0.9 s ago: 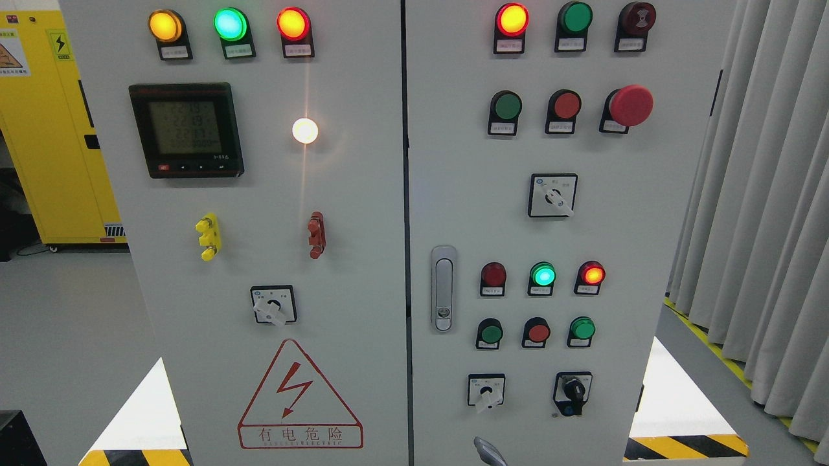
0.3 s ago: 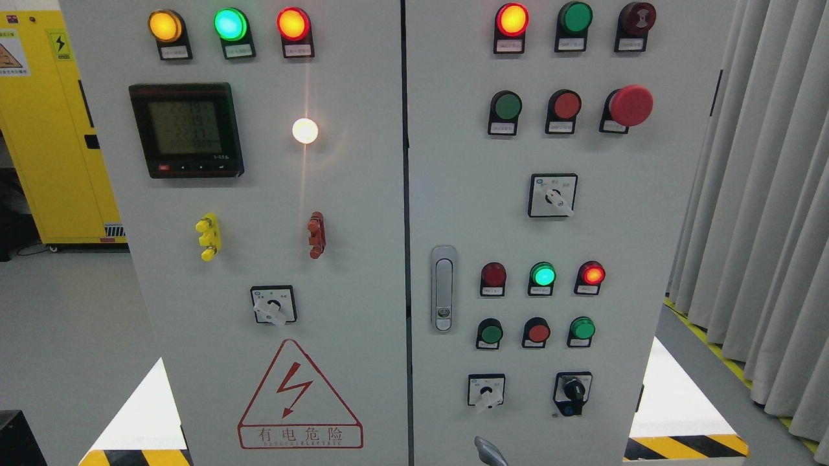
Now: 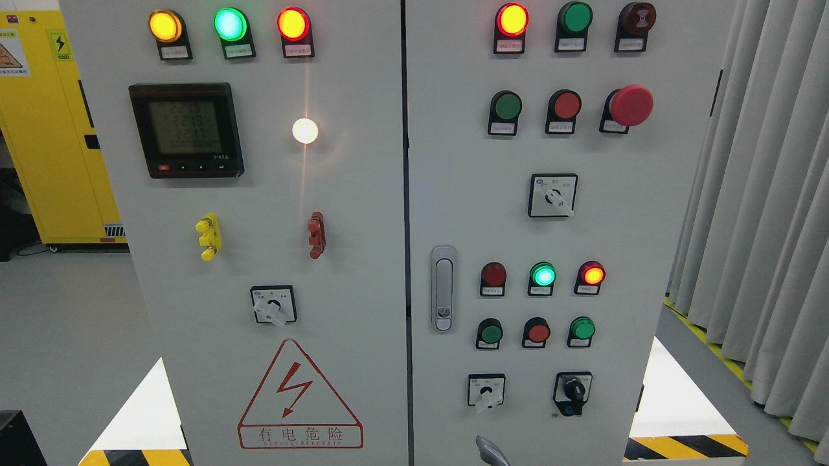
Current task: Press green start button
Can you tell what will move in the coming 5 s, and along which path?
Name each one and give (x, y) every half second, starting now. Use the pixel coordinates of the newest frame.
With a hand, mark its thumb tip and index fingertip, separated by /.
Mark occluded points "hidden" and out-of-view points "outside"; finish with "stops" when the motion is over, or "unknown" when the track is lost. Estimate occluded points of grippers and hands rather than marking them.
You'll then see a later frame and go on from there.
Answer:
robot hand: (481, 465)/(477, 438) (475, 465)/(469, 439) (477, 465)/(475, 405) (486, 422)/(484, 354) (496, 397)/(486, 336) (499, 392)/(486, 335) (500, 390)/(491, 335) (499, 387)/(490, 333) (500, 388)/(493, 333) (499, 393)/(492, 335) (495, 420)/(499, 355)

